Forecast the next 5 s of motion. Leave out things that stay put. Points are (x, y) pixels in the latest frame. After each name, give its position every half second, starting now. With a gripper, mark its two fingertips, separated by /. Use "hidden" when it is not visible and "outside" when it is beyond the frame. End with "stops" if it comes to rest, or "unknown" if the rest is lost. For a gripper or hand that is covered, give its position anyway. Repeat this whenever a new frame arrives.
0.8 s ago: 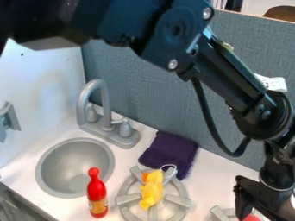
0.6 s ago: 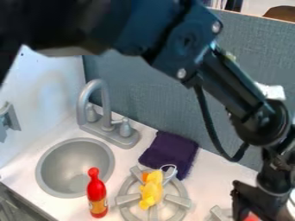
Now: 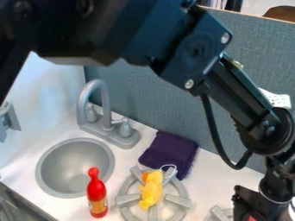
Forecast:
small red and white toy food: (253, 219) (257, 219) (250, 219) hidden hidden hidden (183, 219) (179, 219) (173, 219) hidden (166, 219)
black robot gripper: (240, 219)/(269, 219) (243, 219)/(271, 219) (248, 219)/(269, 219) (249, 219)/(265, 219) (244, 219)/(259, 219) (220, 219)/(236, 219) (192, 219)/(207, 219) (178, 219)/(193, 219) (172, 219)/(187, 219) (160, 219)/(185, 219) (151, 219)/(182, 219)

